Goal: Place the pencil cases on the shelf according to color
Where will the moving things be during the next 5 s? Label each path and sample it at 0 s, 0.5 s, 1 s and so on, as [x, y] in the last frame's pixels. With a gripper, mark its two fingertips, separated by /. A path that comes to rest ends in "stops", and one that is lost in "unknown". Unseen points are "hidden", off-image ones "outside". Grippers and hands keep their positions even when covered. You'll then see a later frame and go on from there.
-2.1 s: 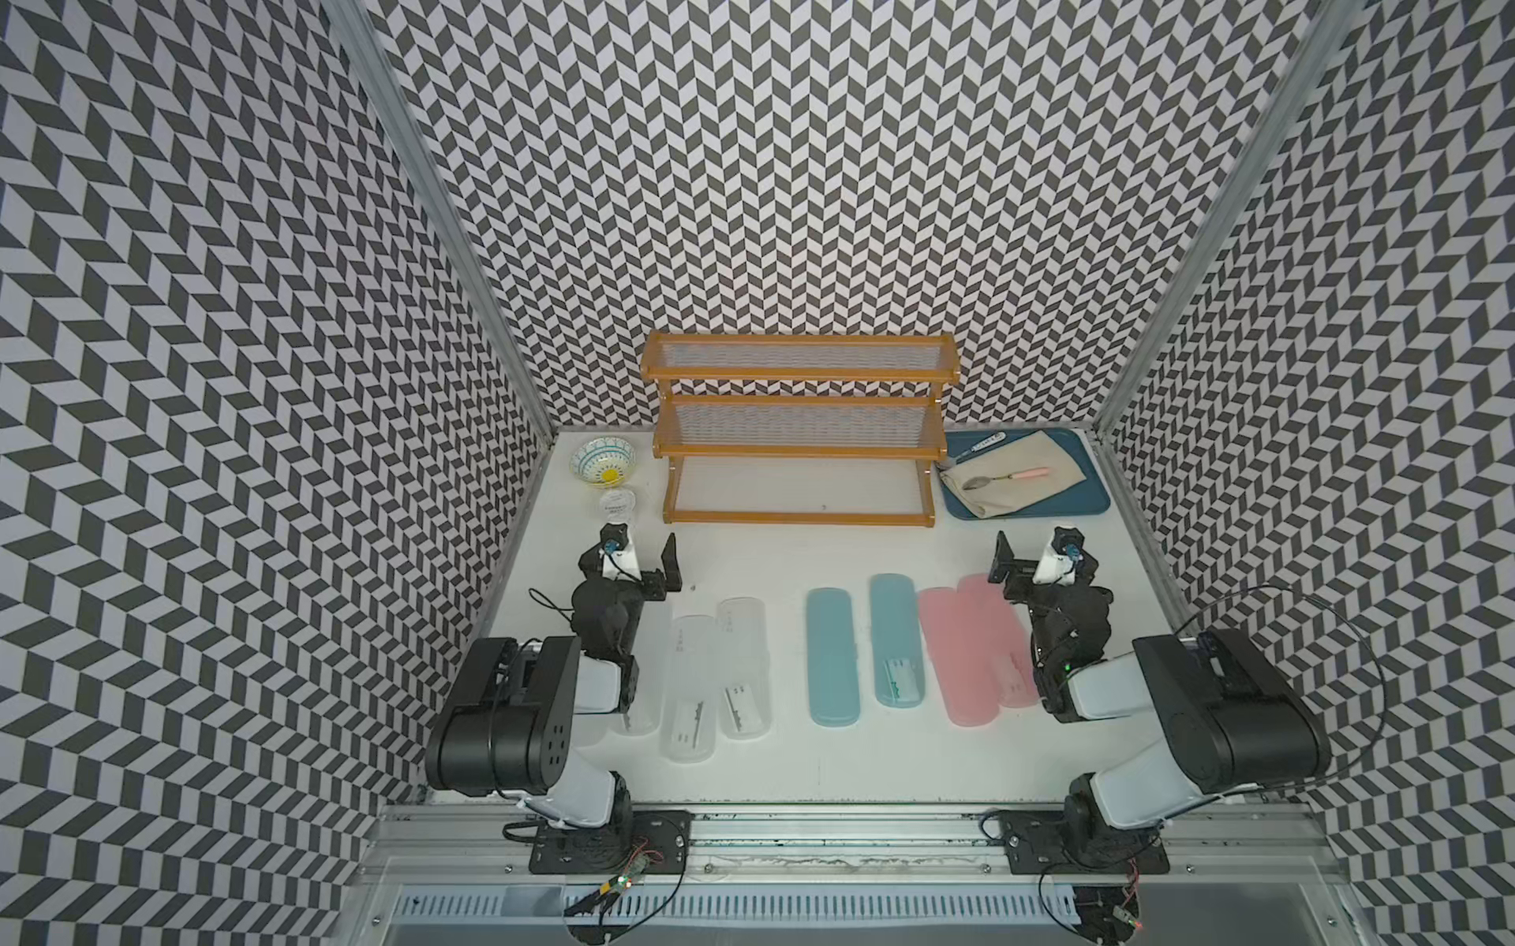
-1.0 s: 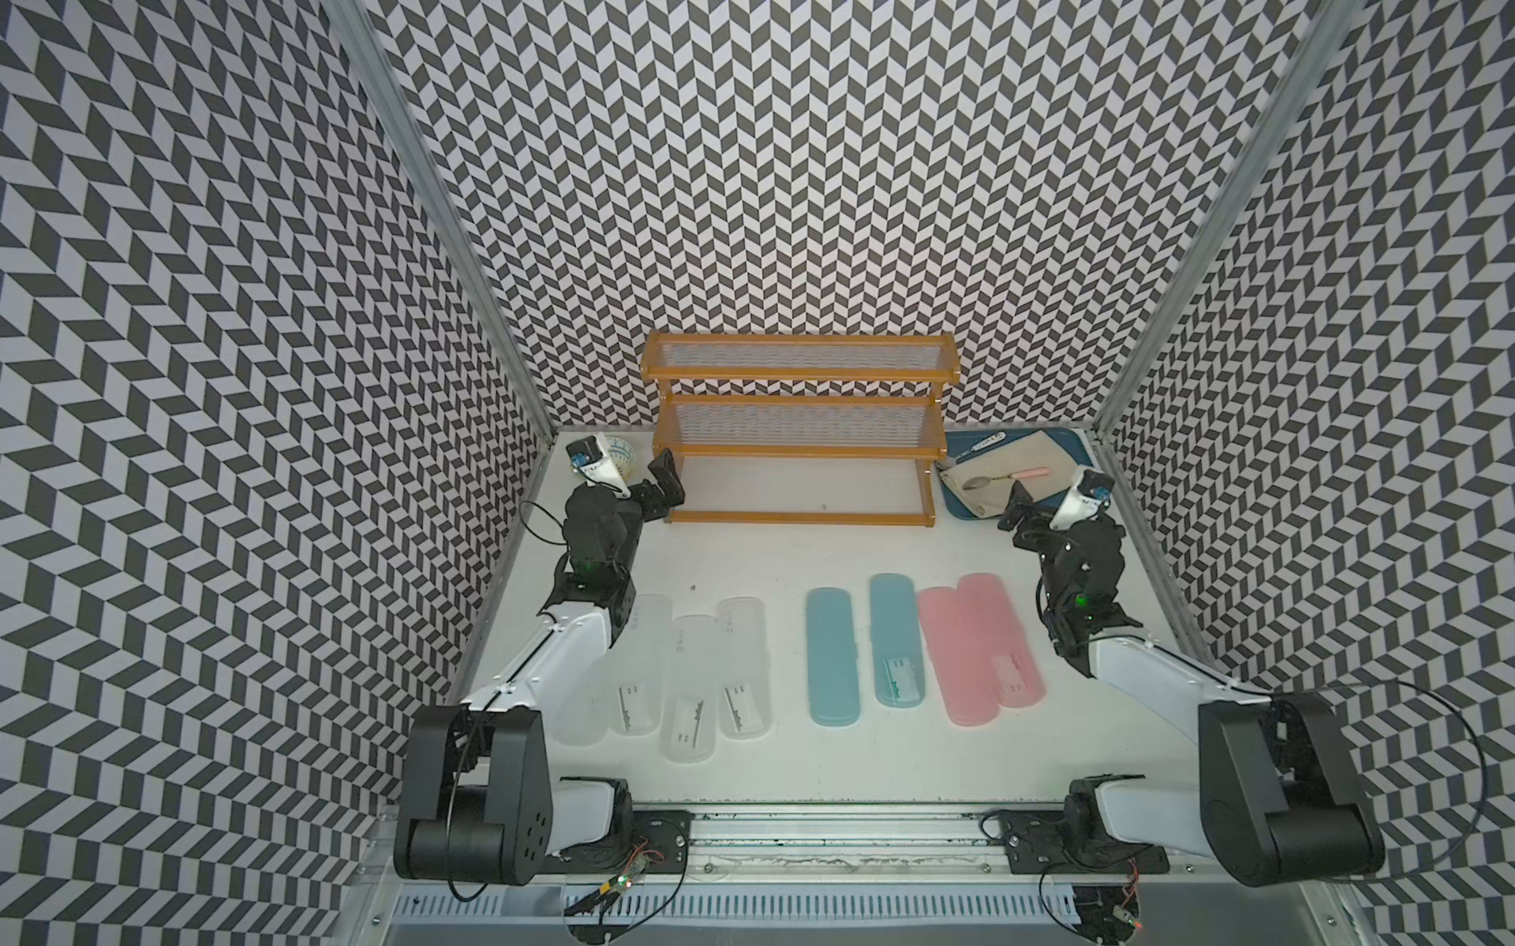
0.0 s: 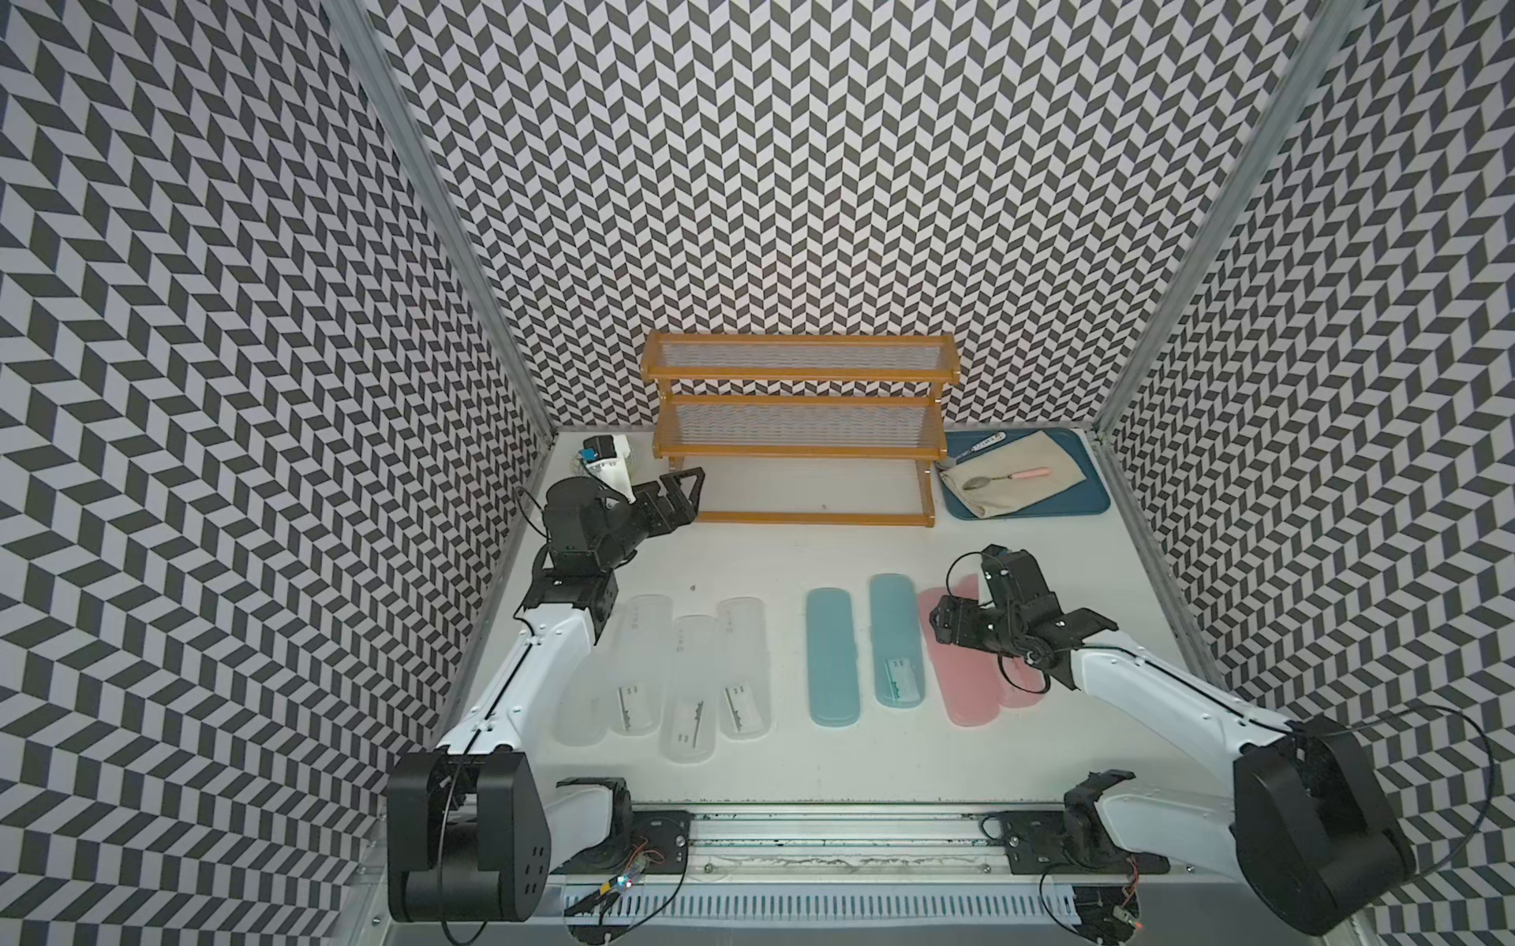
plain pink pencil case: [959, 655] [959, 655] [959, 655] [955, 654] [946, 645] [944, 622] [949, 622] [949, 622] [949, 622] [944, 622] [938, 584]
robot's left gripper: [659, 484]/[702, 472] [667, 486]/[708, 474] [668, 485]/[709, 473] [669, 485]/[709, 474] [669, 485]/[709, 474] [669, 485]/[709, 474] [671, 487]/[711, 475] [672, 487]/[712, 476] [672, 487]/[712, 476] [672, 486]/[712, 475] [690, 438]/[736, 436]
robot's right gripper: [932, 618]/[978, 626] [918, 630]/[961, 637] [920, 609]/[964, 615] [933, 637]/[980, 640] [913, 629]/[958, 631] [924, 602]/[970, 605] [929, 642]/[978, 643] [929, 650]/[979, 651] [932, 656]/[983, 656] [924, 660]/[972, 660] [920, 631]/[969, 633]

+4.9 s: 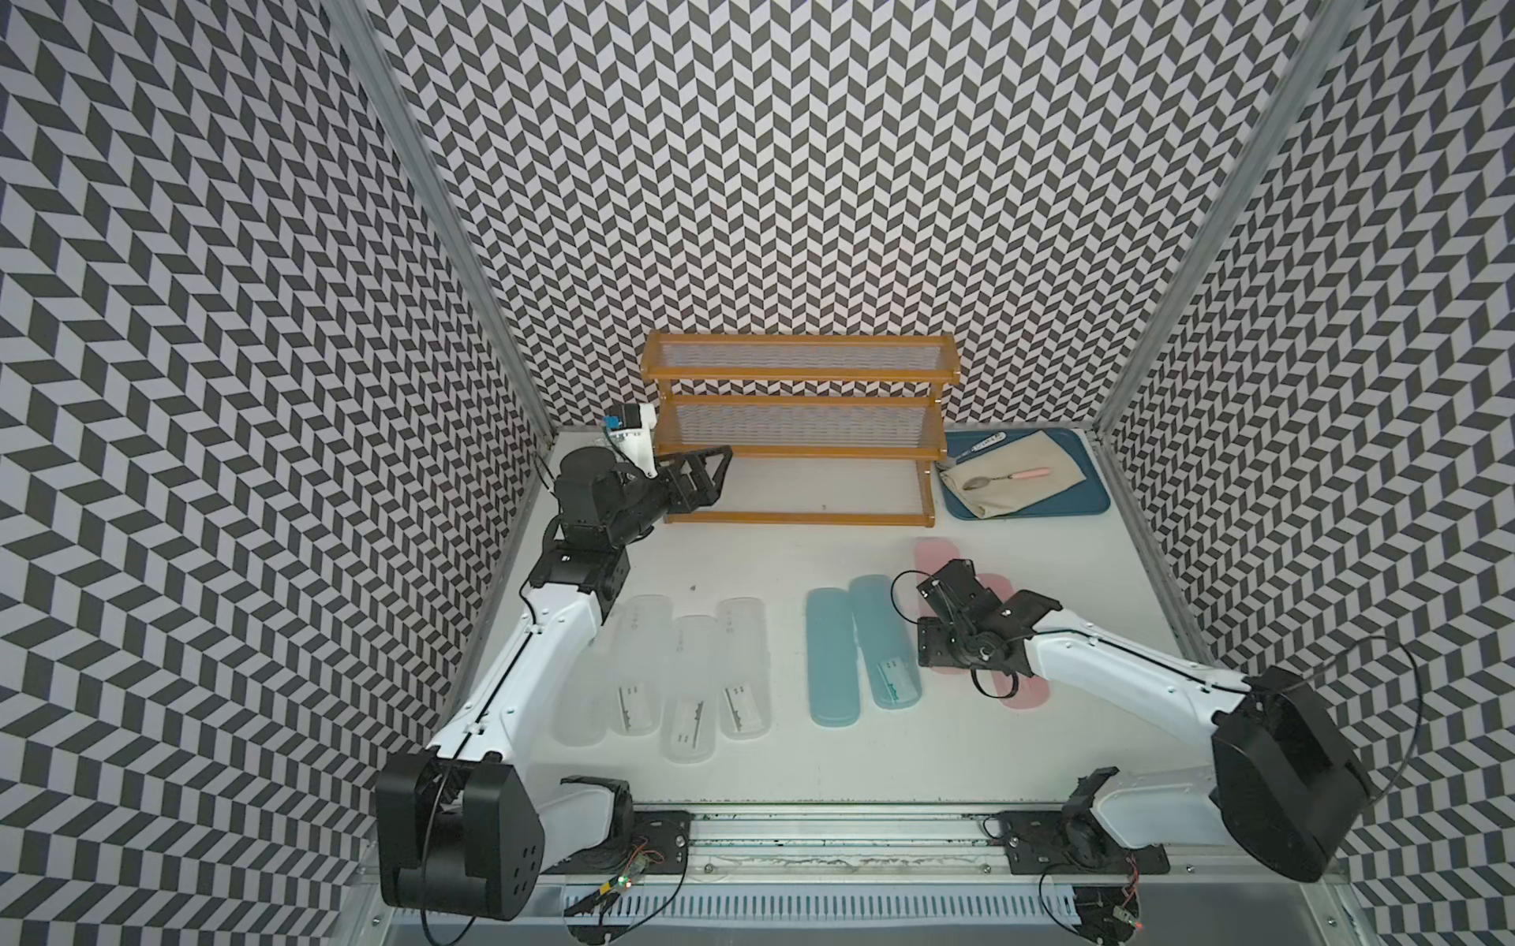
plain pink pencil case: [942, 603] [914, 464] [914, 317] [914, 309] [906, 338] stops
pink pencil case with label: [1006, 639] [1006, 639] [1006, 639] [1006, 639] [1006, 639] [1006, 639] [1006, 639] [1006, 639] [1005, 640] [992, 640] [965, 628]
robot's left gripper: [685, 456]/[731, 451] [703, 379]/[752, 381] [707, 416]/[756, 420] [712, 419]/[759, 424] [714, 422]/[760, 425] [716, 424]/[761, 427] [715, 426]/[761, 429] [737, 430]/[783, 439] stops
robot's right gripper: [924, 644]/[972, 646] [895, 520]/[945, 518] [894, 379]/[945, 379] [896, 362]/[942, 363] [894, 363]/[945, 364] [889, 369]/[938, 370] [941, 371]/[1004, 375] [968, 563]/[1029, 574] [983, 605]/[1040, 621] [965, 609]/[1014, 624] [932, 590]/[975, 600]

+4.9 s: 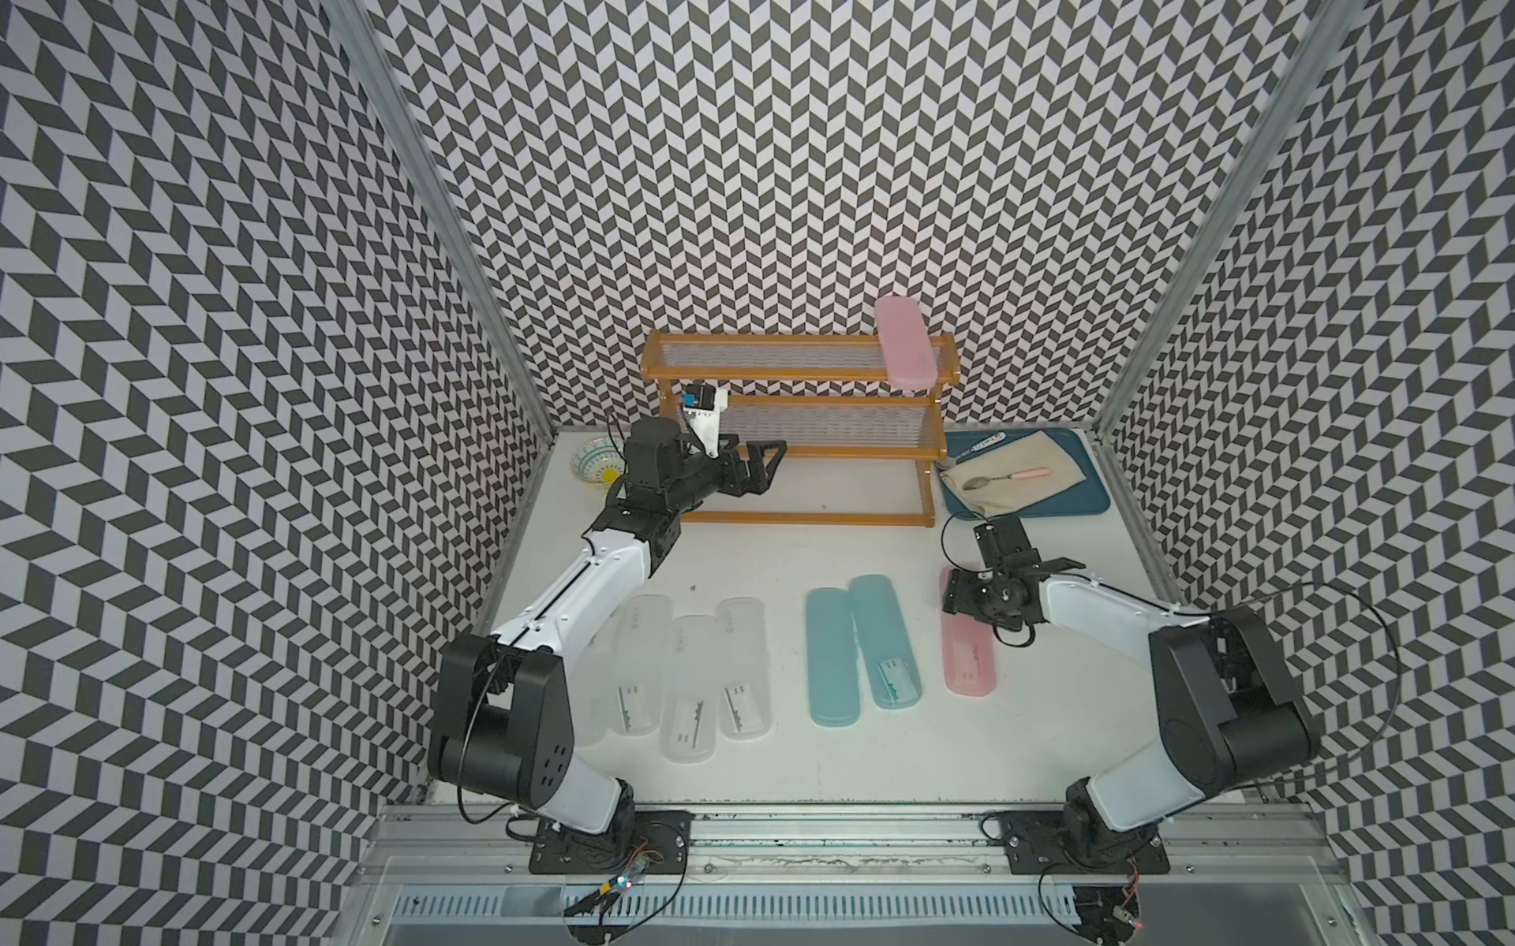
pink pencil case with label: [968, 631] [955, 620] [949, 615] [949, 615] [949, 615] [947, 613] [932, 548] [884, 441] [840, 341] [857, 310] [848, 319]
robot's left gripper: [740, 438]/[786, 446] [742, 441]/[789, 450] [756, 446]/[804, 458] [754, 445]/[803, 458] [753, 445]/[803, 457] [751, 445]/[801, 456] [729, 434]/[781, 443] [679, 379]/[737, 378] [699, 409]/[752, 413] stops
robot's right gripper: [945, 599]/[987, 610] [933, 576]/[989, 586] [930, 645]/[989, 653] [925, 656]/[984, 662] [929, 664]/[980, 669] [929, 659]/[974, 664] [916, 611]/[962, 613] [866, 507]/[911, 506] [825, 407]/[871, 407] [835, 373]/[880, 376] [827, 384]/[870, 386]

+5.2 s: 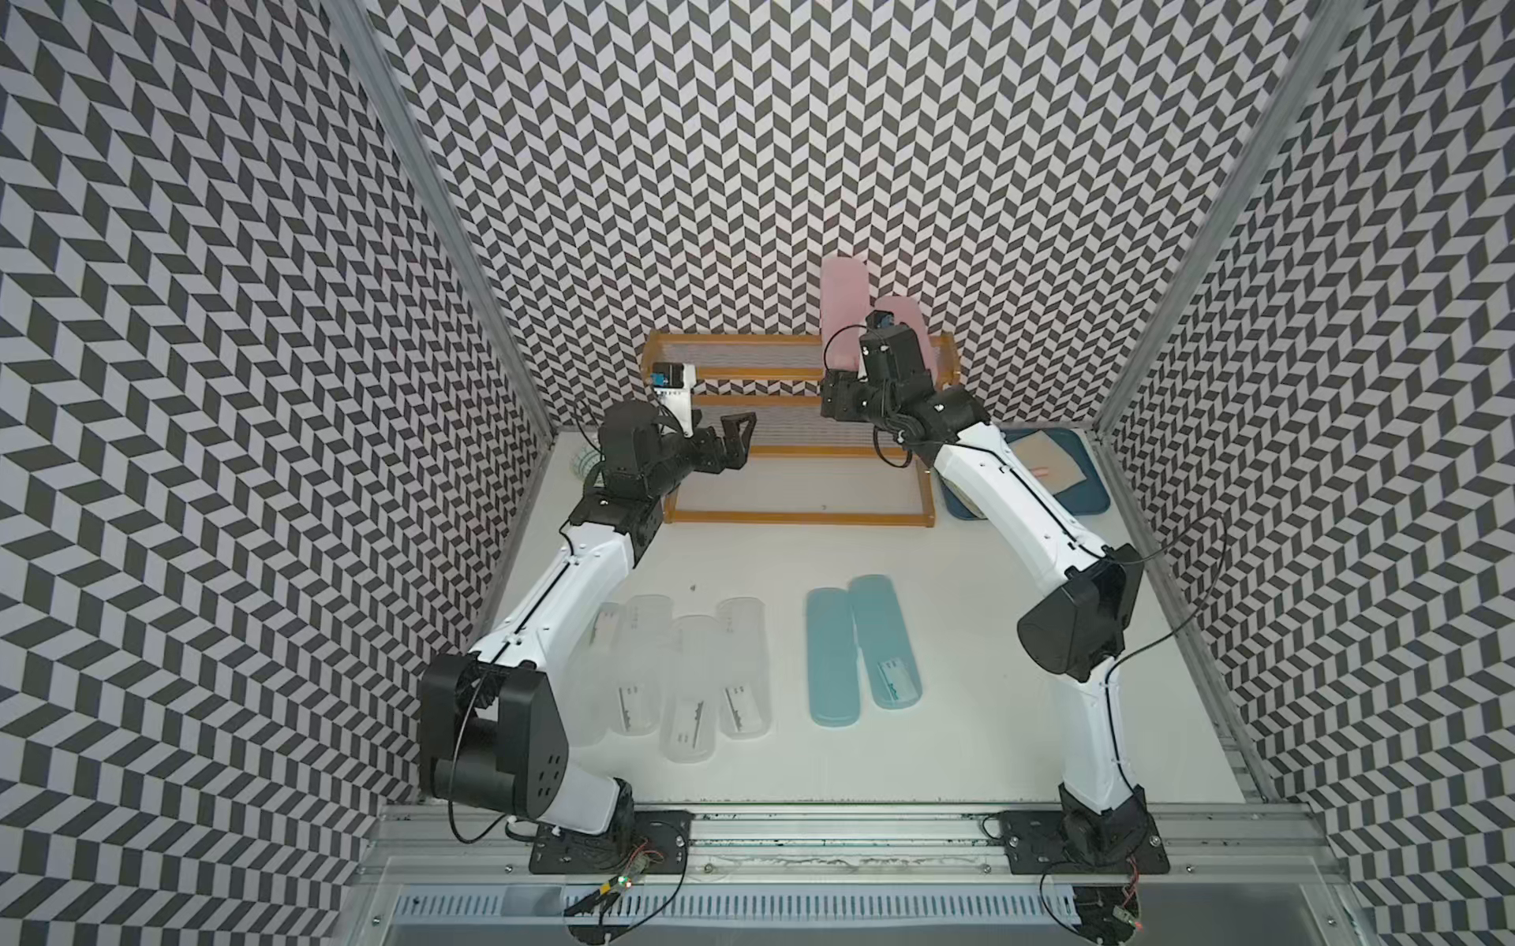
pink pencil case with label: [845, 322] [833, 350] stops
blue pencil case with label: [885, 641] [885, 641] [885, 641] [885, 641] [885, 641] [885, 641] [885, 640] [890, 630] [902, 575] [893, 484] [881, 437]
robot's left gripper: [703, 413]/[755, 417] [705, 413]/[757, 418] [705, 415]/[757, 419] [732, 426]/[779, 434] [770, 448]/[815, 460] [752, 445]/[800, 455] [745, 444]/[793, 452] stops
robot's right gripper: [825, 384]/[870, 387] [820, 379]/[868, 383] [827, 373]/[879, 377] [915, 495]/[971, 495] [900, 661]/[949, 654] [873, 700]/[924, 687] [880, 695]/[935, 684] [884, 694]/[927, 684] [893, 641]/[940, 637] [875, 536]/[920, 536] [865, 480]/[908, 481]

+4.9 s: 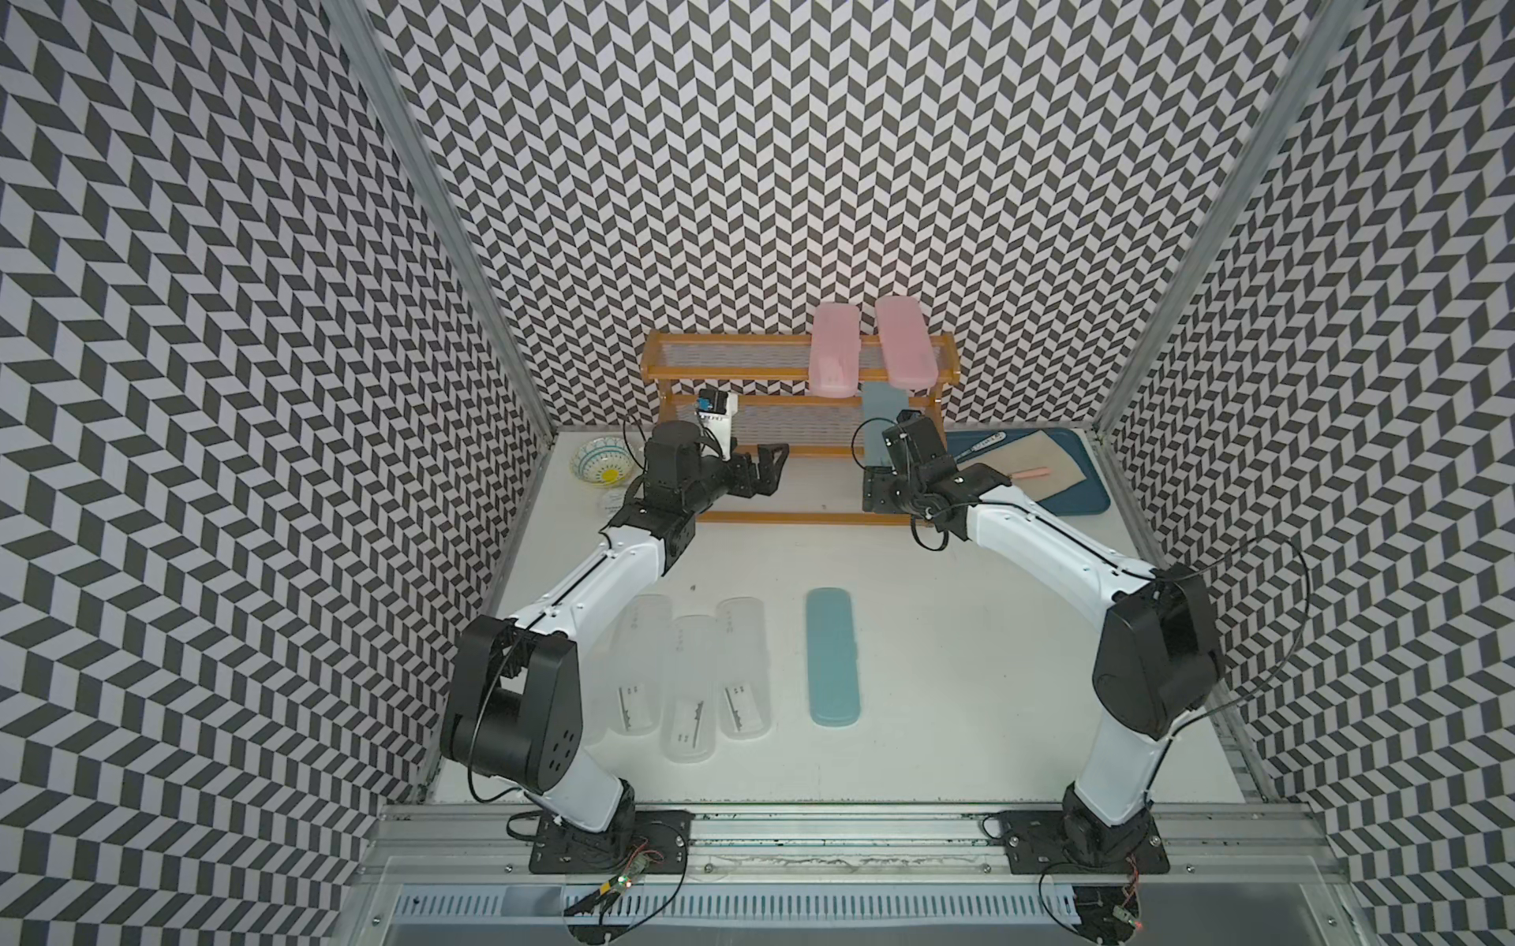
robot's left gripper: [739, 441]/[789, 448] [742, 441]/[791, 449] [742, 439]/[791, 447] [742, 439]/[791, 447] [741, 438]/[791, 447] [741, 439]/[791, 447] [732, 437]/[783, 442] [701, 535]/[753, 531] [692, 566]/[744, 554] [684, 580]/[737, 567] [677, 572]/[731, 559]
robot's right gripper: [867, 485]/[910, 486] [853, 477]/[902, 479] [866, 473]/[918, 475] [878, 513]/[905, 513] [854, 487]/[878, 486] [852, 505]/[894, 504] [835, 634]/[884, 628] [814, 692]/[869, 678] [821, 687]/[878, 672] [836, 706]/[894, 692] [831, 717]/[885, 701]

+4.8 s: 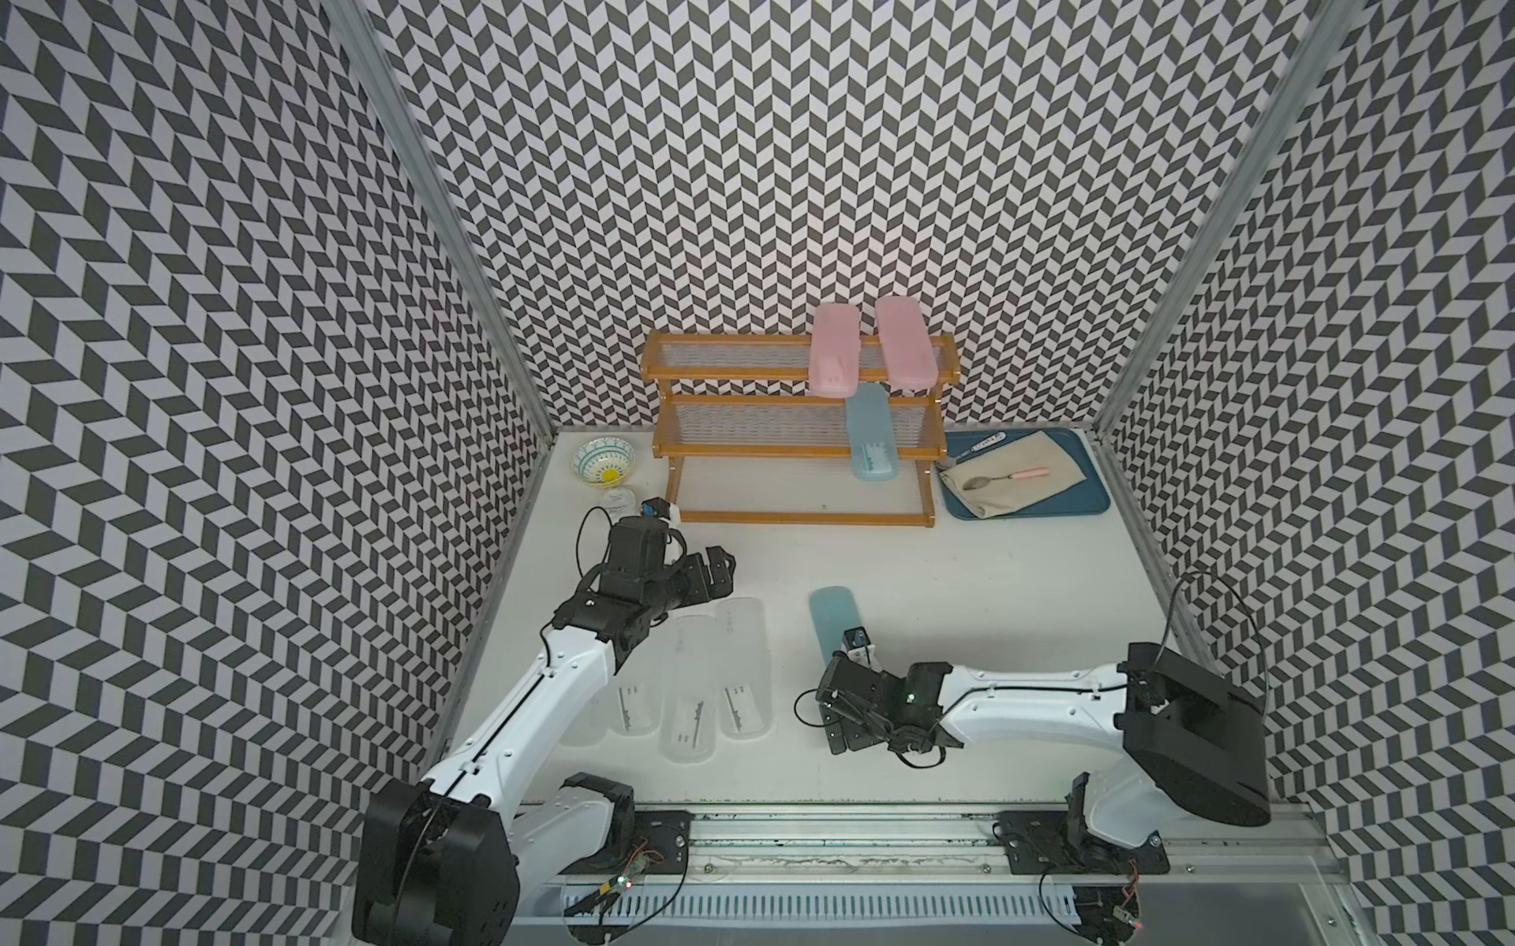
plain blue pencil case: [840, 655] [846, 655] [838, 596] [800, 502] [779, 458] [765, 428] stops
robot's left gripper: [681, 574]/[734, 562] [672, 569]/[726, 556] [677, 510]/[730, 497] [672, 517]/[723, 503] [678, 522]/[727, 506] [681, 521]/[730, 506] [682, 521]/[730, 506] [680, 518]/[727, 504] [674, 516]/[720, 501] [675, 518]/[723, 505] [685, 593]/[735, 577]
robot's right gripper: [831, 723]/[890, 705] [837, 711]/[882, 700] [832, 659]/[879, 650] [789, 554]/[835, 547] [755, 479]/[798, 476] [751, 461]/[794, 462] [739, 463]/[792, 462] [762, 487]/[800, 482] [746, 482]/[772, 479] [742, 502]/[779, 495] [774, 599]/[823, 587]

